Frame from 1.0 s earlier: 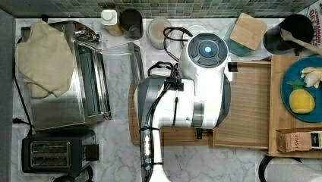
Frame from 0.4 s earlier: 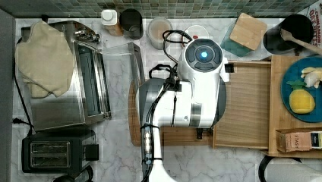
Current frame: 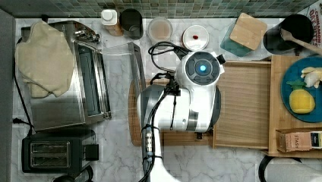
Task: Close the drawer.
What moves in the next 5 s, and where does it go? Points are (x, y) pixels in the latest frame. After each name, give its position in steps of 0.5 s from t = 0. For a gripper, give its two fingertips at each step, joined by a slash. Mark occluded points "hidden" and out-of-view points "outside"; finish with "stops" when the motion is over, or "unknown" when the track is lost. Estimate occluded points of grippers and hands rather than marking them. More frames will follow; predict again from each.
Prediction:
wooden drawer: (243, 104) (243, 104) (243, 104) (243, 104) (244, 104) (246, 104) (256, 104) (276, 104) (291, 104) stops
gripper: (185, 82)/(181, 81) (184, 91)/(180, 90) (188, 98)/(184, 97) (194, 102)/(190, 101) (199, 101)/(195, 100) (201, 99)/(197, 99) (207, 99)/(203, 99) (237, 103)/(233, 102) (253, 103)/(249, 103) stops

